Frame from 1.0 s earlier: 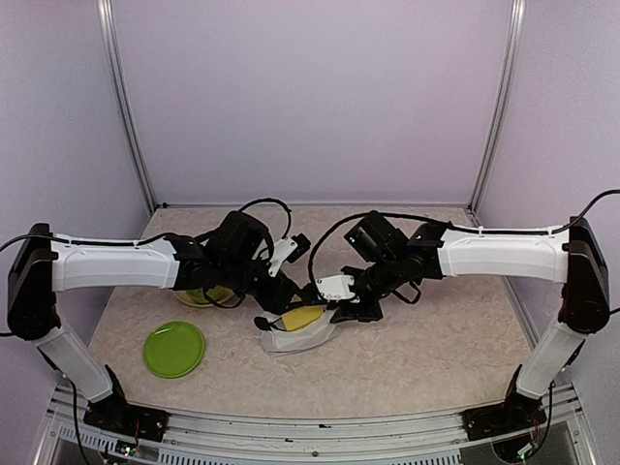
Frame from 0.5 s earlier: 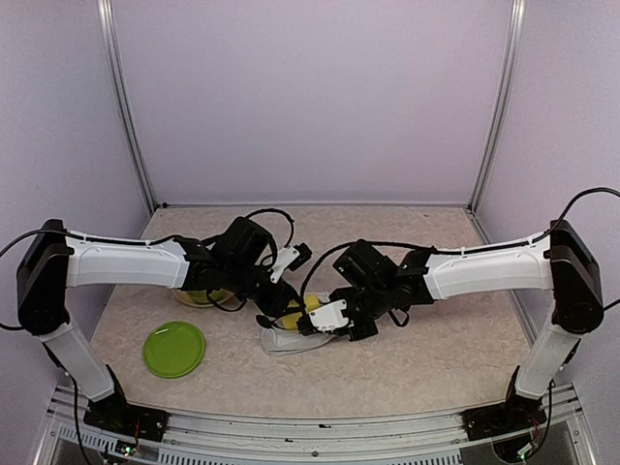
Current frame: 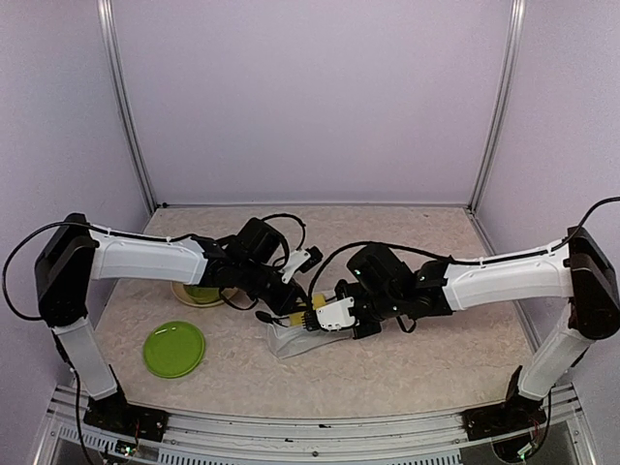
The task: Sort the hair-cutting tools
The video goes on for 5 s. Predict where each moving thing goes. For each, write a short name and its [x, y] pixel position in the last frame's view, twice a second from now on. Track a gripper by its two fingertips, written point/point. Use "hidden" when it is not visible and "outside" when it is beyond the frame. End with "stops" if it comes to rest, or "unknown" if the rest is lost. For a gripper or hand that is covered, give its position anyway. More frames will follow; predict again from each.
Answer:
white zipper pouch: [308, 327] [324, 347] [334, 353] [336, 356] [348, 368] [356, 362] [355, 360] [352, 356] stops
yellow sponge: [306, 311] [316, 329] [327, 336] [328, 337] [340, 352] [354, 353] [351, 353] [350, 348] stops
robot's left gripper: [308, 306]/[310, 308] [316, 321]/[321, 326] [286, 306]/[302, 313] [277, 364]/[294, 360] [306, 374]/[312, 369] [329, 355]/[329, 355] [315, 339]/[315, 339] [308, 340]/[308, 339] [299, 328]/[310, 326] [295, 329]/[307, 326] [304, 336]/[307, 335]
robot's right gripper: [331, 318]/[331, 318] [341, 320]/[340, 312] [334, 302]/[329, 274] [333, 339]/[323, 316] [339, 343]/[337, 341] [354, 345]/[353, 344] [351, 355]/[350, 354] [350, 346]/[349, 334] [356, 324]/[354, 306] [342, 347]/[339, 336] [329, 350]/[327, 340]

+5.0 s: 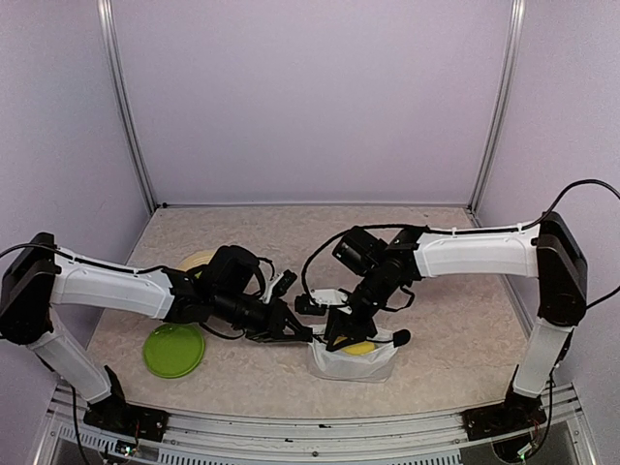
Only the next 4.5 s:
white zipper pouch: [353, 353] [353, 353] [353, 353] [353, 353] [352, 353] [351, 352] [324, 340] [313, 334] stops
robot's left gripper: [304, 336]/[307, 336] [307, 337]/[307, 337] [307, 337]/[307, 337] [306, 337]/[307, 337] [306, 335]/[307, 335] [300, 334]/[300, 334] [276, 320]/[277, 320] [263, 312]/[264, 312] [219, 240]/[252, 239] [163, 187]/[204, 186]
robot's right gripper: [328, 350]/[327, 340] [324, 346]/[323, 338] [321, 341]/[321, 338] [322, 344]/[321, 337] [319, 338]/[319, 338] [326, 340]/[326, 340] [346, 345]/[346, 345] [361, 346]/[361, 345] [389, 291]/[390, 271] [419, 213]/[450, 189]

